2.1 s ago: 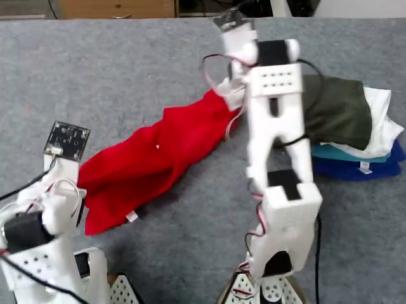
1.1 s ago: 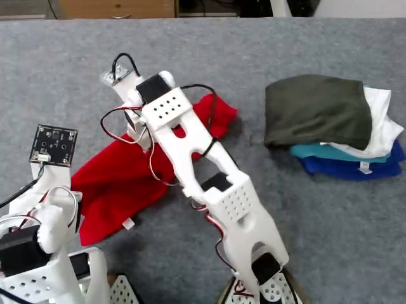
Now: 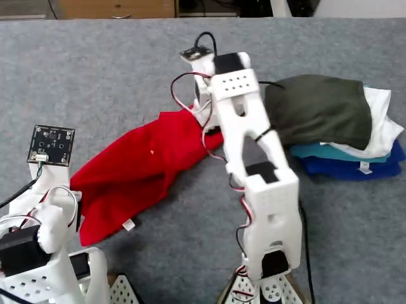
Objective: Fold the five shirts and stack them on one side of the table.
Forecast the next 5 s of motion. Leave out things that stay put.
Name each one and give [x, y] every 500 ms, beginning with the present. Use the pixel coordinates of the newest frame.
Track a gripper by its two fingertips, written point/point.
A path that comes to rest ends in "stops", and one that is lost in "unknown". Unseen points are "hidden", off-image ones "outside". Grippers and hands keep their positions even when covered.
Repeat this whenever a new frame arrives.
red T-shirt: [148, 166] [148, 166] [148, 166] [156, 170] [169, 178] [180, 184] stops
right gripper: [204, 115]/[213, 112] [147, 143]/[154, 138] [159, 141]/[166, 137] [188, 150]/[196, 145] [227, 167]/[237, 161] [249, 170]/[262, 162] [207, 130]/[225, 119] [192, 126]/[210, 115] [193, 131]/[211, 119] [193, 132]/[210, 120] [191, 132]/[207, 121]

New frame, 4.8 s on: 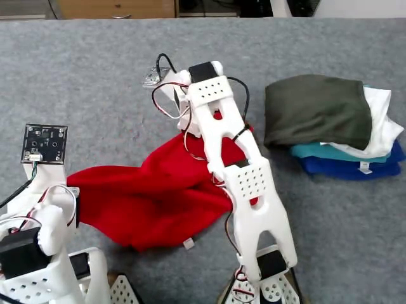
red T-shirt: [180, 184] [180, 184] [180, 184] [180, 183] [163, 154] [195, 121] [213, 149] [203, 175] [155, 136] [136, 115] [150, 143]
left gripper: [74, 204]/[69, 203] [74, 204]/[69, 203] [74, 204]/[69, 203] [74, 204]/[69, 203] [27, 153]/[21, 154] outside outside outside [4, 87]/[0, 89] [14, 62]/[9, 63] [44, 115]/[39, 116]
right gripper: [192, 132]/[209, 120] [190, 132]/[206, 122] [194, 133]/[202, 128] [200, 126]/[206, 122] [207, 53]/[213, 49] [318, 16]/[326, 14] [389, 48]/[396, 46] [364, 49]/[374, 47] [250, 12]/[258, 9] [202, 6]/[209, 2] [211, 56]/[216, 53]

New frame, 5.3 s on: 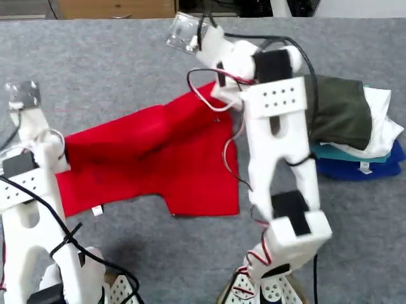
red T-shirt: [159, 160] [154, 161] [152, 161] [151, 161] [151, 161] stops
left gripper: [62, 147]/[56, 148] [60, 165]/[55, 166] [66, 179]/[59, 181] [65, 182]/[54, 184] [64, 185]/[51, 188] [65, 188]/[53, 191] [59, 166]/[45, 168] [68, 153]/[54, 156] [65, 156]/[52, 160] [60, 154]/[48, 159] [56, 152]/[44, 157]
right gripper: [216, 87]/[221, 83] [219, 135]/[224, 130] [225, 180]/[230, 171] [221, 194]/[226, 177] [219, 198]/[223, 182] [219, 201]/[224, 184] [203, 200]/[208, 184] [181, 190]/[188, 176] [190, 165]/[198, 153] [205, 134]/[214, 124] [220, 103]/[230, 95]

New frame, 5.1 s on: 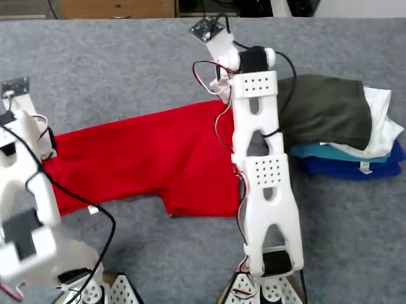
left gripper: [55, 152]/[43, 157] [63, 181]/[50, 185] [64, 183]/[51, 186] [61, 167]/[48, 170] [46, 166]/[35, 172] [36, 168]/[25, 174] [43, 180]/[32, 186] [53, 192]/[42, 197] stops
right gripper: [223, 96]/[233, 89] [217, 113]/[227, 106] [216, 116]/[226, 109] [219, 108]/[229, 101] [219, 115]/[229, 108] [221, 109]/[231, 102] [220, 146]/[228, 135] [214, 207]/[218, 189] [204, 225]/[207, 203] [195, 222]/[199, 200] [193, 217]/[197, 201]

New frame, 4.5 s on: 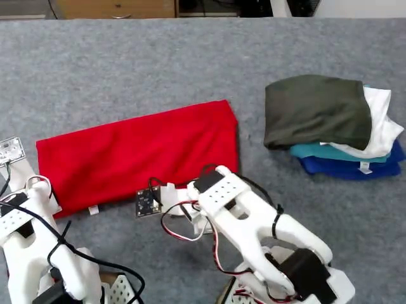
red T-shirt: [147, 161] [147, 161] [147, 161] [145, 160] [144, 159] [142, 158] [140, 157] [139, 157] [138, 158] stops
left gripper: [53, 191]/[43, 197] [53, 191]/[43, 197] [55, 194]/[44, 199] [55, 194]/[44, 199] [55, 194]/[44, 199] [55, 194]/[44, 199] [55, 194]/[44, 199] [55, 194]/[44, 199] [54, 191]/[42, 197] [51, 184]/[36, 191] [49, 176]/[31, 186]
right gripper: [195, 222]/[199, 200] [193, 217]/[197, 201] [193, 214]/[195, 209] [191, 195]/[192, 190] [189, 177]/[190, 171] [186, 156]/[187, 150] [181, 131]/[184, 123] [175, 133]/[180, 124] [175, 151]/[183, 143] [190, 148]/[198, 140] [205, 145]/[213, 138]

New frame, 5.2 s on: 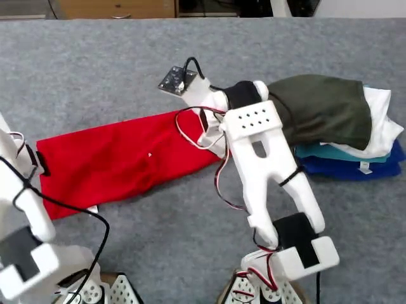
red T-shirt: [135, 158] [135, 158] [135, 158] [141, 156] [159, 150] [175, 145] [184, 143] [187, 143] [189, 144] [187, 143] [186, 142]
left gripper: [48, 174]/[29, 184] [49, 176]/[33, 187] [51, 177]/[40, 185] [66, 173]/[61, 174] [108, 151]/[104, 151] [164, 132]/[159, 131] [188, 114]/[180, 111] [184, 93]/[171, 89] [177, 80]/[161, 76] [156, 99]/[142, 97] [139, 88]/[125, 87]
right gripper: [211, 144]/[219, 137] [212, 148]/[220, 140] [212, 148]/[220, 140] [215, 146]/[224, 139] [233, 141]/[242, 133] [255, 140]/[264, 132] [262, 141]/[271, 133] [257, 140]/[266, 132] [251, 139]/[260, 131] [238, 136]/[247, 128] [246, 125]/[255, 118]

